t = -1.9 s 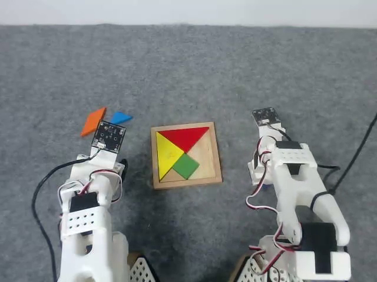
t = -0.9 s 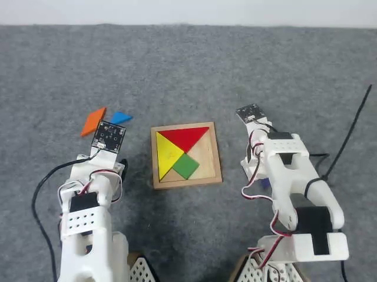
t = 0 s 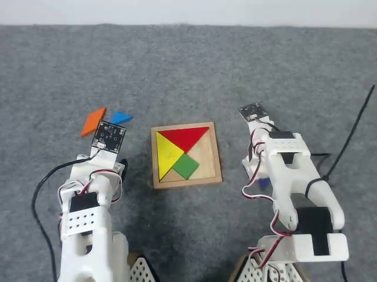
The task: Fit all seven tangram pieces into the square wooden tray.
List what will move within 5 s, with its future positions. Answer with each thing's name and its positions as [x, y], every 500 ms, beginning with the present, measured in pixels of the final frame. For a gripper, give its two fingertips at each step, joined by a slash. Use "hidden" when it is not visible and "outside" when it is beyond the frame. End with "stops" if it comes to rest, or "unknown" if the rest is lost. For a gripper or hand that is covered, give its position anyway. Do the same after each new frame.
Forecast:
right gripper: [258, 178]/[277, 170] [258, 178]/[275, 171] [258, 178]/[273, 172] [259, 178]/[272, 173] [259, 177]/[272, 173] [258, 177]/[272, 173] [257, 176]/[271, 172] [257, 174]/[270, 169] [257, 170]/[270, 165] [247, 166]/[260, 161] [235, 164]/[247, 159]

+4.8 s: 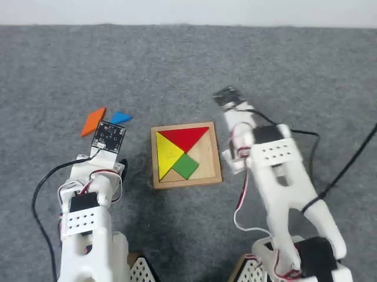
left gripper: [104, 163]/[123, 167] [104, 163]/[123, 167] [104, 163]/[123, 167] [104, 163]/[123, 167] [104, 163]/[123, 167] [104, 163]/[123, 167] [101, 156]/[121, 160] [97, 144]/[116, 148] [91, 126]/[111, 130] [100, 113]/[117, 121] [109, 112]/[122, 126]
right gripper: [240, 163]/[253, 158] [227, 165]/[240, 159] [214, 167]/[226, 161] [204, 168]/[216, 162] [198, 169]/[210, 162] [192, 171]/[204, 162] [204, 166]/[216, 159] [228, 159]/[241, 154] [242, 155]/[257, 152] [243, 158]/[257, 155] [243, 158]/[257, 155]

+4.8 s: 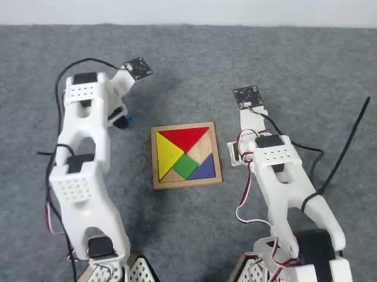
small blue triangle: [120, 118] [113, 121] [106, 124] [101, 129] [104, 129] hidden hidden [98, 127] [96, 148] [93, 164] [92, 167]
left gripper: [110, 112]/[124, 126] [107, 112]/[118, 125] [103, 113]/[112, 125] [106, 121]/[112, 133] [98, 120]/[109, 132] [96, 120]/[111, 134] [96, 119]/[110, 132] [96, 119]/[110, 130] [91, 138]/[104, 146] [88, 153]/[100, 158] [88, 156]/[101, 160]

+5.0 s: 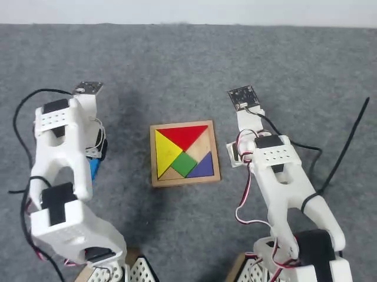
small blue triangle: [92, 167] [92, 167] [92, 167] [93, 169] [93, 170] [97, 174] [103, 172] hidden hidden hidden hidden
left gripper: [88, 156]/[101, 160] [80, 164]/[91, 167] [83, 164]/[100, 169] [85, 165]/[101, 171] [87, 167]/[101, 172] [91, 170]/[101, 174] [97, 172]/[108, 177] [98, 170]/[108, 174] [119, 170]/[129, 173] [145, 171]/[155, 174] [128, 171]/[142, 174]
right gripper: [243, 159]/[257, 156] [243, 159]/[257, 156] [243, 159]/[257, 156] [243, 159]/[257, 156] [243, 159]/[257, 156] [243, 159]/[257, 156] [243, 159]/[257, 156] [243, 159]/[257, 156] [246, 158]/[260, 155] [251, 157]/[265, 155] [253, 158]/[267, 156]

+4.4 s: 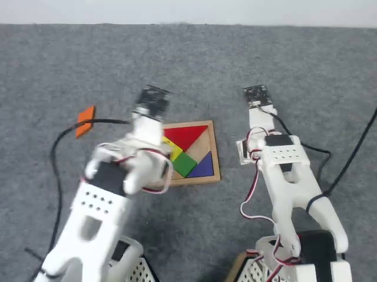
left gripper: [148, 171]/[157, 174] [131, 171]/[145, 174] [115, 171]/[133, 174] [98, 170]/[120, 173] [100, 171]/[123, 176] [101, 164]/[123, 168] [101, 159]/[122, 162] [101, 158]/[116, 161] [100, 158]/[110, 161] [138, 155]/[148, 157] [180, 151]/[190, 154]

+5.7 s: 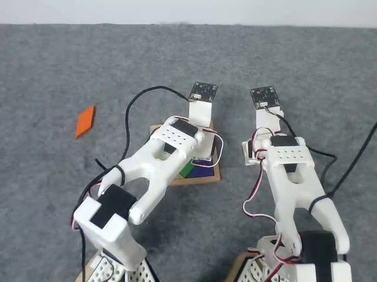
orange parallelogram: [85, 122] [85, 122] [85, 122] [85, 122] [85, 122] [85, 122] [85, 122] [86, 122] [88, 125] [87, 132] [87, 137]
left gripper: [191, 150]/[201, 153] [190, 150]/[201, 152] [183, 145]/[196, 147] [158, 136]/[172, 137] [115, 126]/[132, 125] [81, 118]/[100, 116] [80, 120]/[98, 118] [80, 122]/[97, 120] [81, 125]/[96, 124] [80, 132]/[93, 132] [80, 136]/[91, 137]

